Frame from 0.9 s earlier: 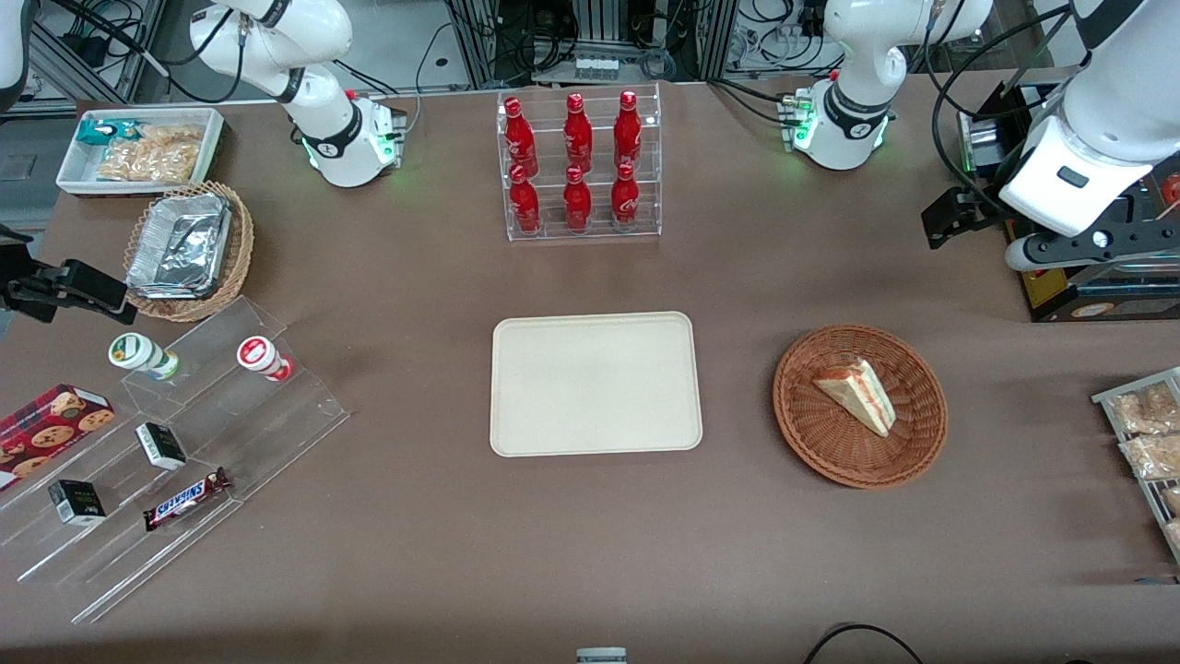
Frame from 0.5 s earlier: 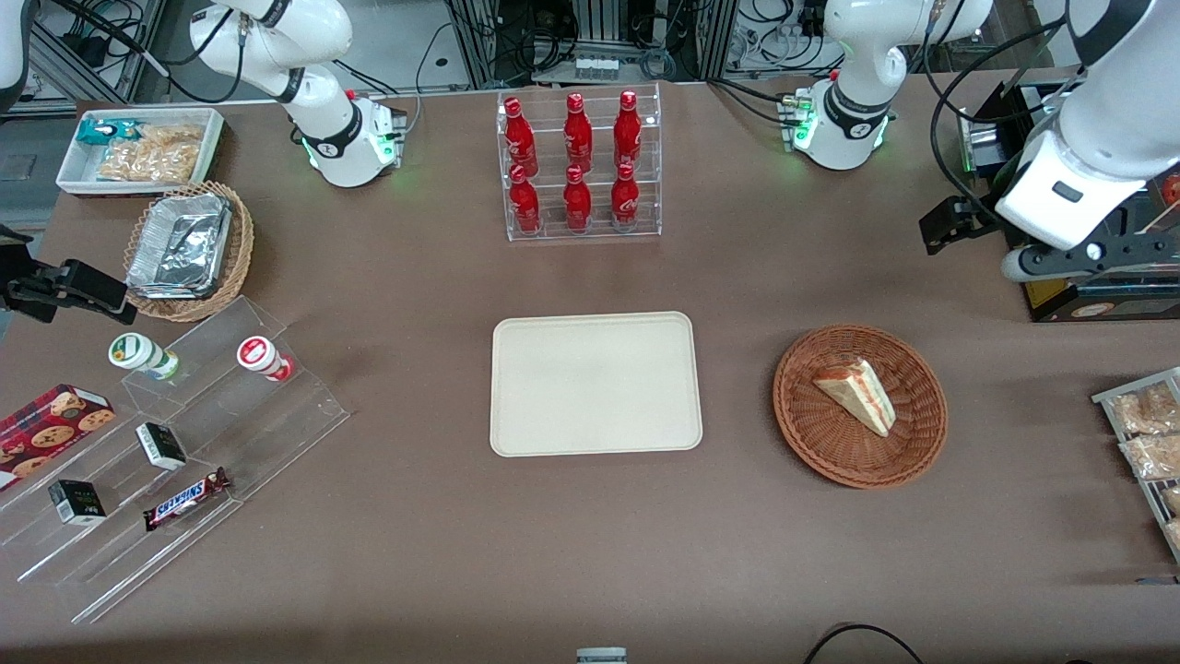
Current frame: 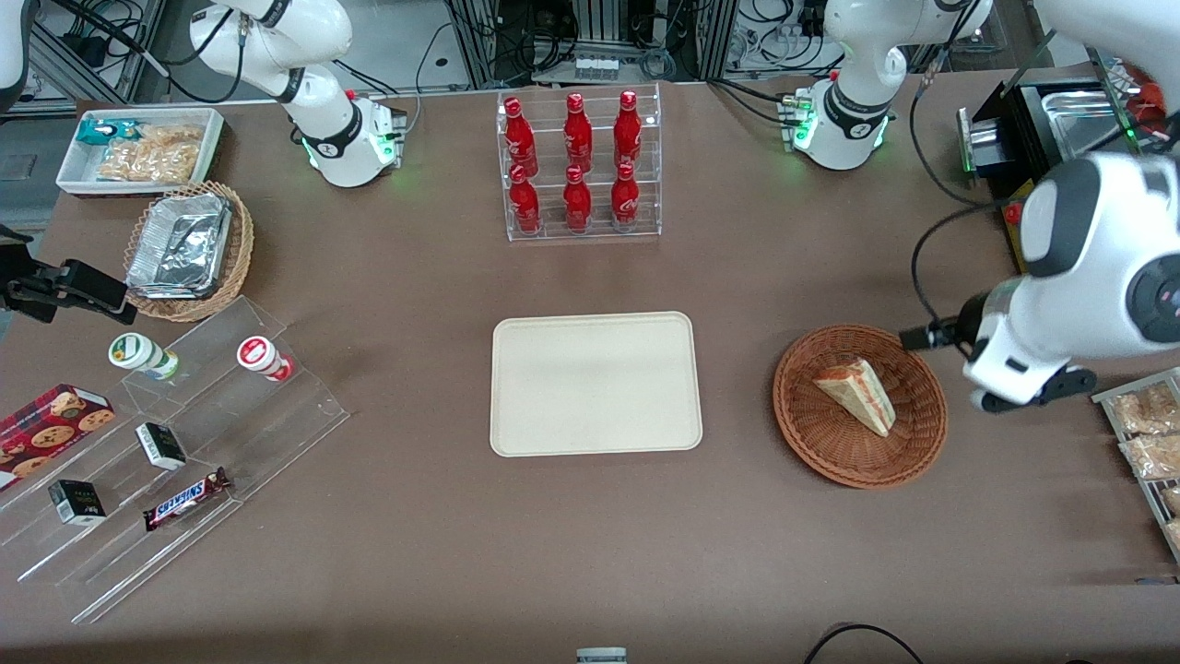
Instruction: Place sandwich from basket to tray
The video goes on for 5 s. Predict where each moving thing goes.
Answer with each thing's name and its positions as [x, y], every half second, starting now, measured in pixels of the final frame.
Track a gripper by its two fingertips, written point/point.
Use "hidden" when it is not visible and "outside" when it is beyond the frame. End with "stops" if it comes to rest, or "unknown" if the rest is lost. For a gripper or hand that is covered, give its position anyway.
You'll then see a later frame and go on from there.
gripper: [909, 338]/[970, 322] [877, 386]/[920, 353] [857, 406]/[894, 372] [850, 404]/[886, 370] [842, 402]/[877, 369] [838, 402]/[871, 370] [844, 394]/[857, 380] [847, 390]/[853, 384] [852, 401]/[858, 395] [844, 402]/[851, 396] [731, 369]/[740, 365]

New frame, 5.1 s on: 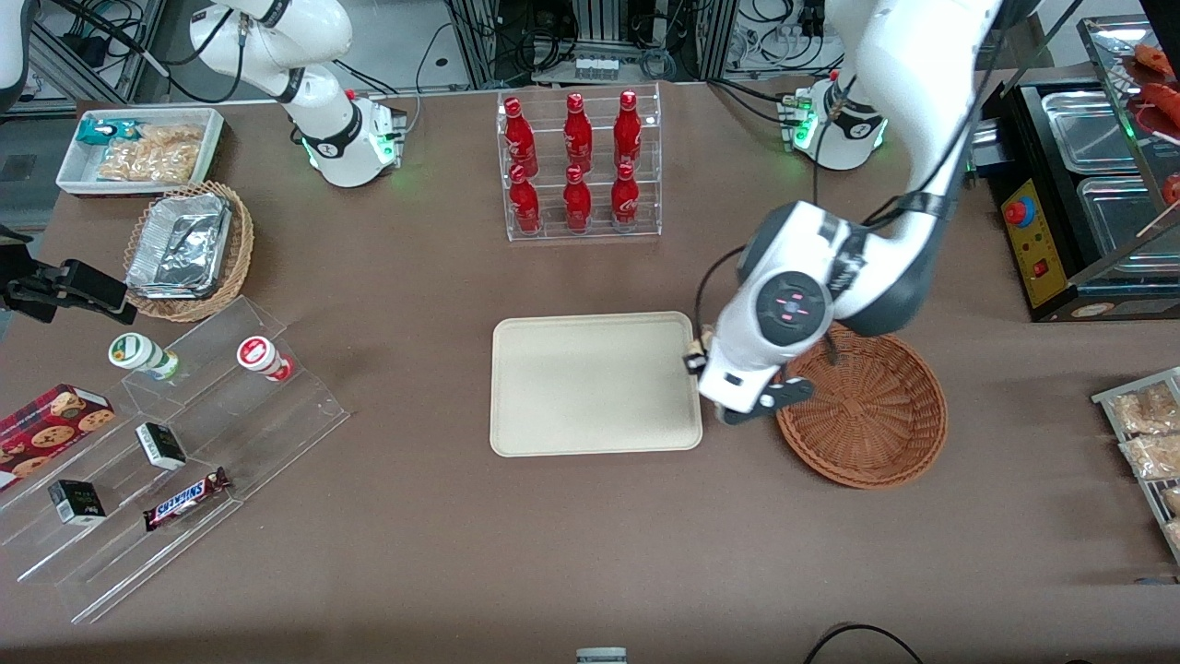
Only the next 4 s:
triangular sandwich: hidden hidden [618, 374] [596, 367] hidden [594, 369] stops
gripper: [709, 360]/[718, 357] [647, 355]/[658, 353] [607, 357]/[622, 356] [586, 350]/[618, 350] [588, 381]/[640, 380] [690, 402]/[749, 389] [851, 358]/[919, 346] [941, 278]/[1015, 263] [951, 255]/[1028, 242]

